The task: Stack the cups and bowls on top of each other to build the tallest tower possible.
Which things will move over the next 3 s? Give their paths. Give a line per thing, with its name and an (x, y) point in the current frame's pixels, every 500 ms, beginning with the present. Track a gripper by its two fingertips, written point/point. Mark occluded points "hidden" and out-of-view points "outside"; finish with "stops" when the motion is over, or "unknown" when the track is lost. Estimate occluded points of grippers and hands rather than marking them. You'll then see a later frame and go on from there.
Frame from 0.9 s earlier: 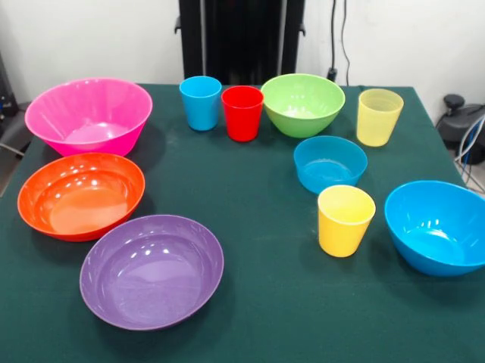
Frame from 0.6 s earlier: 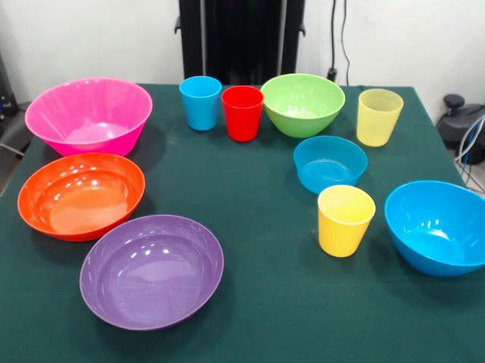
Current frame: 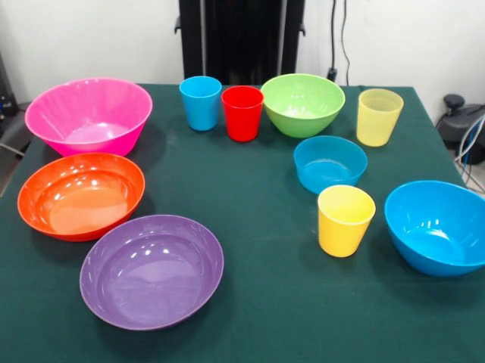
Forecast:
gripper: outside outside outside outside (246, 19)/(214, 17) (222, 29)/(193, 27) (207, 39)/(178, 38)

